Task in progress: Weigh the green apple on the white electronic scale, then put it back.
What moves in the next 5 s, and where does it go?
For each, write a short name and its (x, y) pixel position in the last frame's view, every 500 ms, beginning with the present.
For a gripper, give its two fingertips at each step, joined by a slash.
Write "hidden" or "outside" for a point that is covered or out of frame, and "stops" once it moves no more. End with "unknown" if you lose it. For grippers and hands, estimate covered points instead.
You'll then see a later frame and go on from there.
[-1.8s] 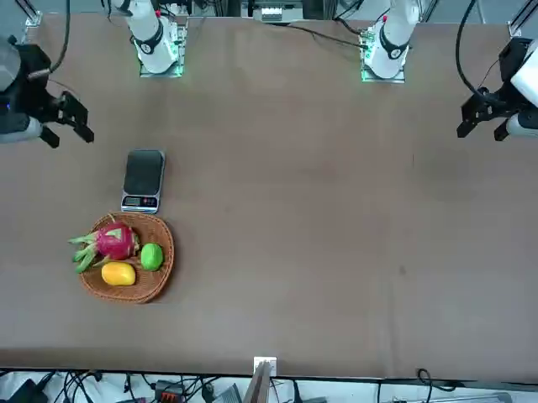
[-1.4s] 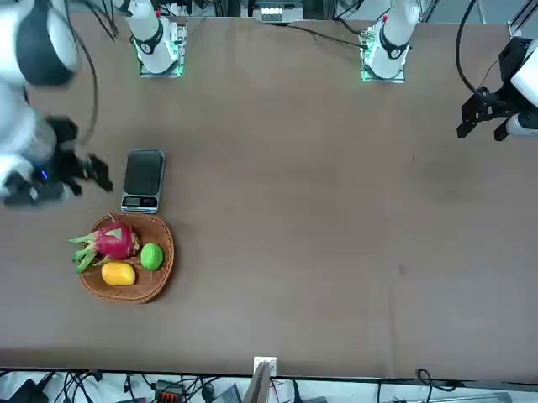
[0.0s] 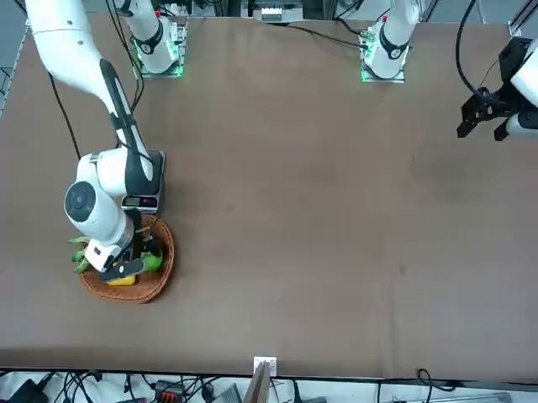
green apple: (151, 257) (151, 257) (151, 257) (151, 258) (146, 259) (131, 247) (118, 212) (115, 177) (113, 159) (119, 160) (127, 167)
left gripper: (161, 254)/(141, 259) (163, 253)/(143, 258) (164, 253)/(144, 258) (162, 254)/(143, 258) (158, 255)/(138, 259) (144, 242)/(121, 247) (130, 207)/(107, 213) (127, 172)/(104, 177) (124, 155)/(102, 160) (130, 156)/(109, 161) (137, 163)/(117, 168)

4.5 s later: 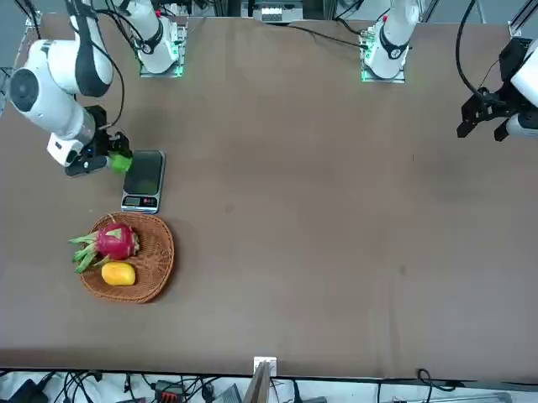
green apple: (119, 160) (127, 167) (134, 173) (137, 173) stops
left gripper: (130, 156)/(109, 161) (137, 163)/(117, 168) (145, 169)/(125, 174) (147, 169)/(128, 174) (147, 168)/(129, 173) (148, 168)/(129, 173) (150, 165)/(129, 172) (145, 165)/(124, 172) (128, 177)/(103, 182) (114, 184)/(85, 189) (108, 183)/(78, 189)

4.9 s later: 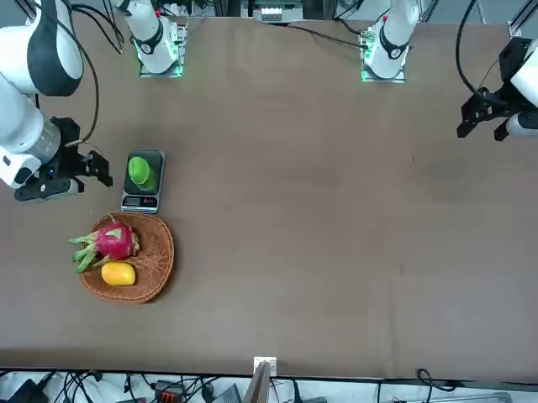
left gripper: (110, 186)/(81, 191) (103, 177)/(71, 183) (91, 158)/(56, 165) (94, 154)/(61, 161) (112, 160)/(83, 164) (134, 164)/(110, 168) (142, 163)/(120, 168) (146, 166)/(126, 170) (149, 167)/(129, 171) stops

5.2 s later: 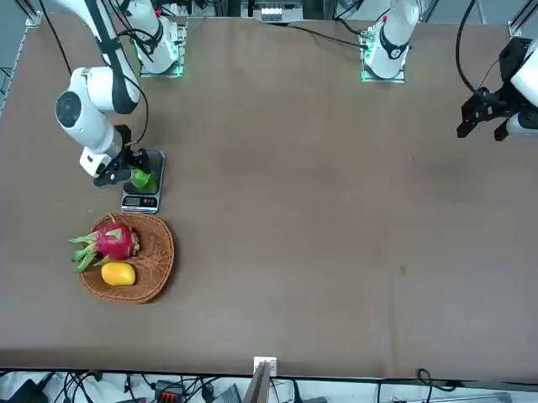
green apple: (139, 175) (130, 192) (127, 228) (139, 250) (153, 257) stops
left gripper: (149, 171)/(129, 175) (140, 188)/(120, 193) (140, 223)/(117, 228) (150, 245)/(129, 250) (164, 253)/(144, 258) (165, 253)/(144, 258) (160, 258)/(138, 263) (137, 241)/(109, 246) (113, 194)/(80, 201) (101, 147)/(66, 154) (95, 112)/(59, 118)

